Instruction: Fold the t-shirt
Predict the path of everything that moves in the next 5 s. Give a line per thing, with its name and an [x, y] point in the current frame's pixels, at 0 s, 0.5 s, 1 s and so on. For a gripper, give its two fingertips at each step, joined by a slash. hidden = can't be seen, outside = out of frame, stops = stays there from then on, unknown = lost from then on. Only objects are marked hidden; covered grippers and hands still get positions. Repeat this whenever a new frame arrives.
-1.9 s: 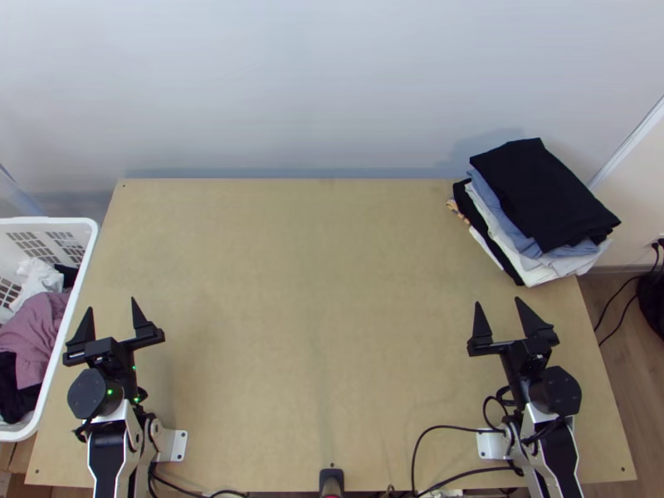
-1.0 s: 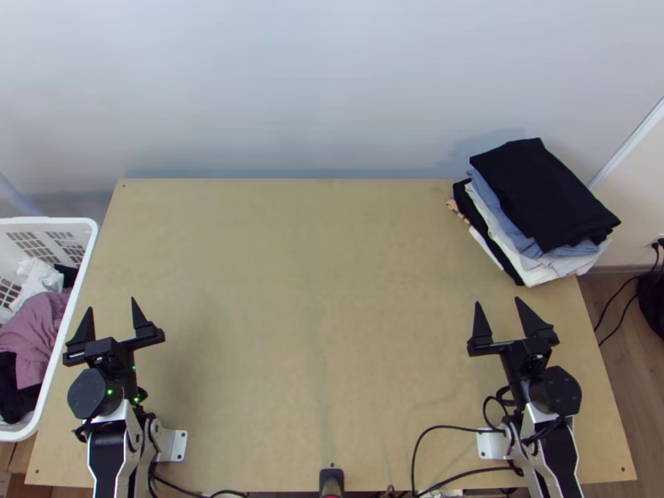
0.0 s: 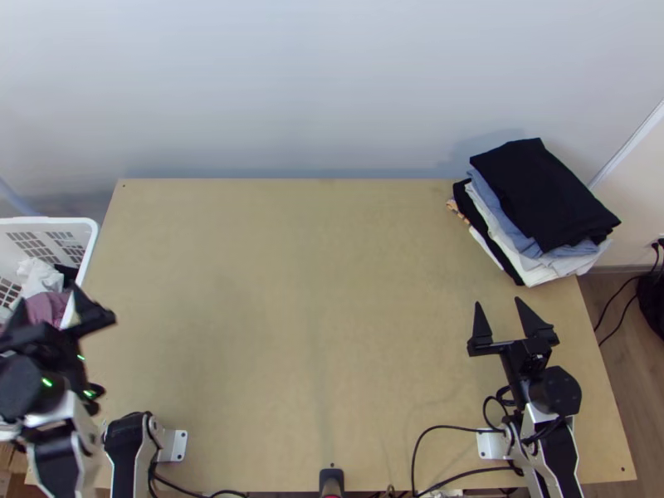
mauve t-shirt: [31, 334] [31, 334] [31, 334] [31, 334] [31, 334] [30, 334] [25, 316] [21, 305] [18, 288] [55, 237] [157, 195]
robot's left gripper: [47, 282]/[47, 282] outside [12, 315]/[12, 315] [22, 340]/[22, 340] [26, 343]/[26, 343] [30, 346]/[30, 346] outside outside outside outside [117, 75]/[117, 75]

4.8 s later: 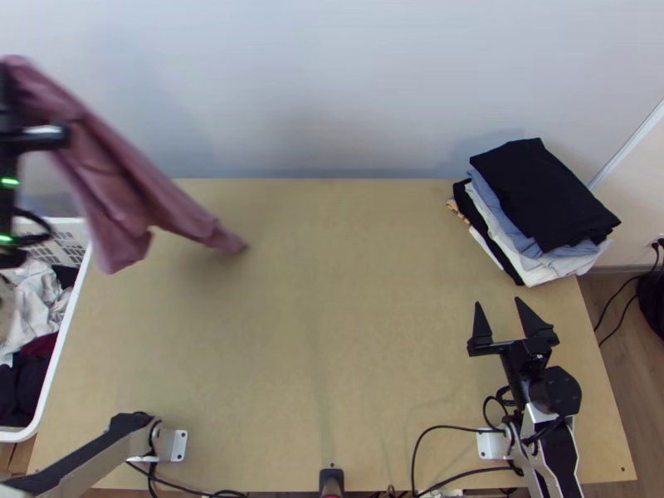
mauve t-shirt: [112, 176] [225, 224] [306, 254] [338, 259] [344, 264] stops
robot's left gripper: [16, 53]/[16, 53] [268, 156]/[268, 156] [378, 210]/[378, 210] [442, 223]/[442, 223] [436, 190]/[436, 190] [235, 83]/[235, 83] [107, 153]/[107, 153] [86, 208]/[86, 208] [82, 232]/[82, 232] [110, 231]/[110, 231] [114, 239]/[114, 239]
robot's right gripper: [498, 298]/[498, 298] [498, 298]/[498, 298] [498, 298]/[498, 298] [498, 298]/[498, 298] [498, 298]/[498, 298] [498, 298]/[498, 298] [498, 298]/[498, 298] [477, 302]/[477, 302] [463, 307]/[463, 307] [414, 273]/[414, 273] [324, 306]/[324, 306]

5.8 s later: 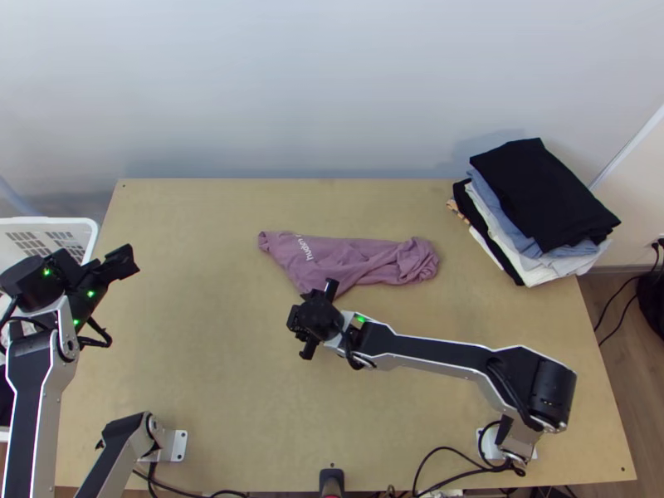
mauve t-shirt: [344, 264] [344, 264] [344, 264] [344, 264] [332, 258] [289, 238] [322, 215] [342, 287] [343, 294] stops
robot's left gripper: [116, 250]/[116, 250] [117, 254]/[117, 254] [117, 253]/[117, 253] [115, 253]/[115, 253] [117, 253]/[117, 253] [135, 251]/[135, 251] [140, 251]/[140, 251] [142, 250]/[142, 250] stops
robot's right gripper: [296, 300]/[296, 300] [292, 294]/[292, 294] [301, 281]/[301, 281] [308, 286]/[308, 286] [299, 250]/[299, 250] [296, 153]/[296, 153] [323, 167]/[323, 167] [350, 294]/[350, 294] [350, 319]/[350, 319] [354, 324]/[354, 324] [347, 317]/[347, 317]

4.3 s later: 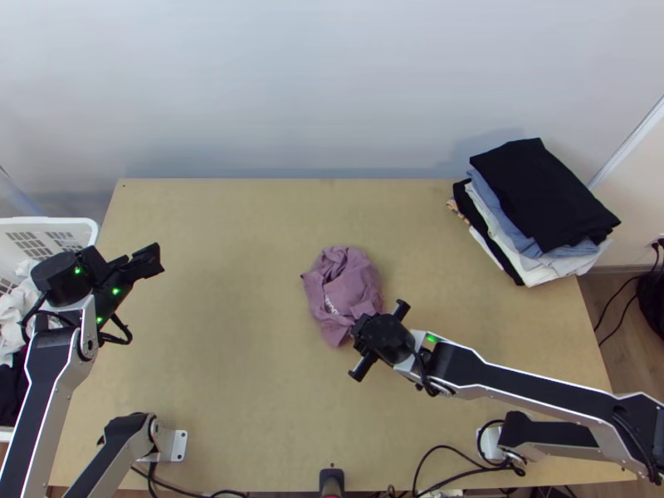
robot's right gripper: [352, 321]/[352, 321] [353, 323]/[353, 323] [336, 311]/[336, 311] [335, 356]/[335, 356] [346, 368]/[346, 368] [336, 364]/[336, 364] [335, 362]/[335, 362] [339, 352]/[339, 352] [342, 350]/[342, 350] [344, 334]/[349, 323] [327, 256]/[363, 218]

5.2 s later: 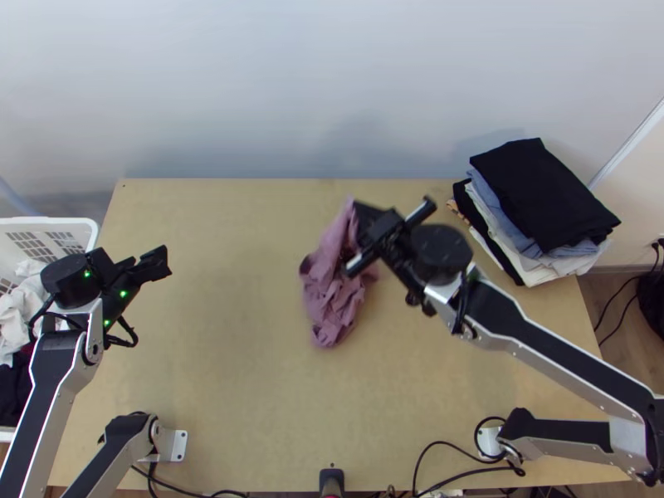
mauve t-shirt: [336, 278] [354, 270] [371, 261] [379, 267] [382, 274] [383, 276] [376, 258] [358, 213] [358, 171] [342, 190] [348, 300]
robot's left gripper: [152, 249]/[152, 249] [185, 259]/[185, 259] [241, 252]/[241, 252] [298, 262]/[298, 262] [342, 251]/[342, 251] [353, 267]/[353, 267] [333, 234]/[333, 234] [283, 133]/[283, 133] [210, 64]/[210, 64] [124, 74]/[124, 74] [192, 242]/[192, 242]
robot's right gripper: [332, 211]/[376, 175] [353, 139]/[412, 109] [404, 148]/[467, 121] [444, 182]/[460, 175] [420, 195]/[477, 170] [439, 188]/[454, 182] [418, 198]/[474, 174] [429, 166]/[494, 143] [504, 99]/[527, 93] [530, 129]/[628, 107] [459, 249]/[522, 217]

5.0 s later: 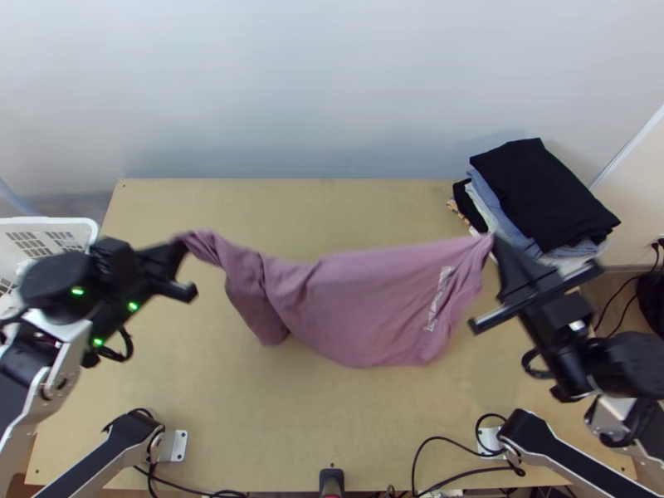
mauve t-shirt: [348, 300] [345, 320] [351, 301] [342, 280] [338, 290] stops
robot's left gripper: [192, 242]/[192, 242] [222, 272]/[222, 272] [247, 221]/[247, 221] [259, 193]/[259, 193] [247, 235]/[247, 235] [246, 237]/[246, 237] [241, 239]/[241, 239] [241, 240]/[241, 240] stops
robot's right gripper: [459, 249]/[522, 217] [425, 284]/[472, 257] [408, 232]/[451, 218] [398, 200]/[440, 192] [409, 281]/[446, 275] [419, 301]/[419, 301] [459, 262]/[459, 262] [431, 325]/[431, 325] [424, 327]/[424, 327] [417, 316]/[417, 316] [411, 316]/[411, 316]

